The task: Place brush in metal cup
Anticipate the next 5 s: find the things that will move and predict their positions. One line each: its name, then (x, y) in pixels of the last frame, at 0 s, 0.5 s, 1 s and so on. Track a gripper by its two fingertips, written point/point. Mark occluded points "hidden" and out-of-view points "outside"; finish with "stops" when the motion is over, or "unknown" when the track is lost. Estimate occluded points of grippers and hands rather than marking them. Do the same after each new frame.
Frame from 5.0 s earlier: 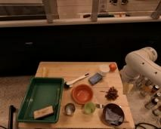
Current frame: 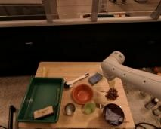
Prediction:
robot's right gripper: (112, 87)/(104, 72) (111, 86)/(102, 71) (110, 84)/(101, 70) (110, 83)/(99, 69) (108, 82)/(97, 69) (107, 81)/(95, 68) (106, 80)/(93, 67) (105, 78)/(91, 67) (105, 77)/(90, 66) (105, 76)/(90, 66) (105, 76)/(90, 67)

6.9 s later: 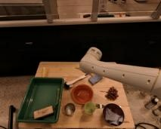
robot's right gripper: (92, 76)/(77, 69) (88, 76)/(73, 69) (85, 78)/(71, 71) (83, 82)/(70, 74) (83, 84)/(70, 76) (84, 85)/(73, 78) (81, 83)/(77, 80) (80, 81)/(79, 81) (79, 79)/(78, 79) (79, 77)/(78, 76) (77, 75)/(76, 74)

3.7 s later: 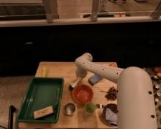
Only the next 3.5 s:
robot's right gripper: (80, 81)/(79, 80) (79, 78)/(78, 78) (78, 76)/(77, 75) (78, 76)/(75, 74) (81, 79)/(72, 74) (81, 80)/(72, 75) (85, 83)/(72, 75) (84, 83)/(72, 75)

